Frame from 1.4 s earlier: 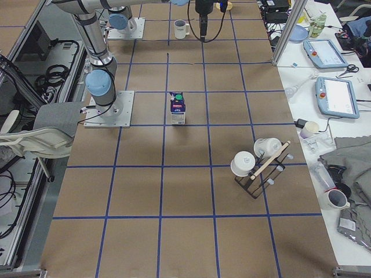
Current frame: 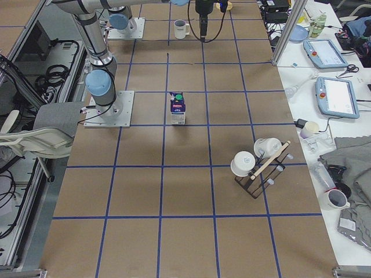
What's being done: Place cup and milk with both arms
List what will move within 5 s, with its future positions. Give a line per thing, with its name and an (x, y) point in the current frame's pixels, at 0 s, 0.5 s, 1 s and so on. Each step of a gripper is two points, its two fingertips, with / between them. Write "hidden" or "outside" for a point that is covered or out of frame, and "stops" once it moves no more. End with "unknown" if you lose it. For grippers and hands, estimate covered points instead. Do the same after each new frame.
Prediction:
white mug: (181, 29) (181, 29) (181, 29) (181, 29) (182, 29) (186, 28) (189, 28) (198, 34) (209, 43) (219, 53) (221, 55)
right gripper: outside outside outside outside (187, 16)/(187, 14) (188, 19)/(188, 17) (189, 22)/(189, 20) (196, 30)/(196, 27) (207, 38)/(207, 36) (217, 47)/(217, 45) (218, 50)/(218, 47)

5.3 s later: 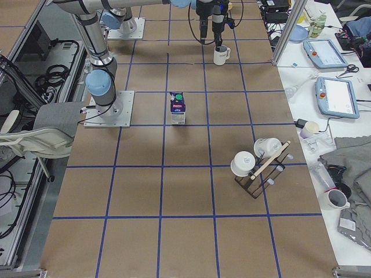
blue and white milk carton: (178, 108) (178, 108) (178, 108) (178, 108) (178, 108) (178, 108) (178, 108) (179, 110) (191, 104) (211, 94) (222, 75)
left gripper: (203, 44)/(203, 41) (203, 47)/(203, 44) (203, 51)/(203, 47) (197, 71)/(196, 67) (191, 91)/(190, 87) (185, 100)/(183, 95) (179, 104)/(177, 97) (179, 103)/(178, 99) (191, 97)/(190, 93) (212, 85)/(210, 82) (222, 66)/(221, 63)

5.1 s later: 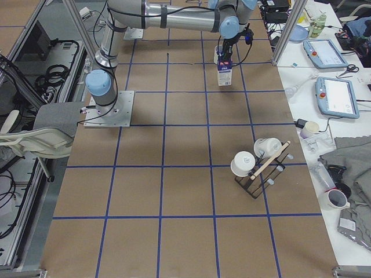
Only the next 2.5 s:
blue and white milk carton: (224, 69) (223, 66) (222, 62) (221, 60) stops
left gripper: (224, 61)/(224, 57) (223, 57)/(223, 53) (222, 54)/(222, 49) (218, 49)/(218, 44) (211, 42)/(211, 37) (203, 35)/(203, 31)

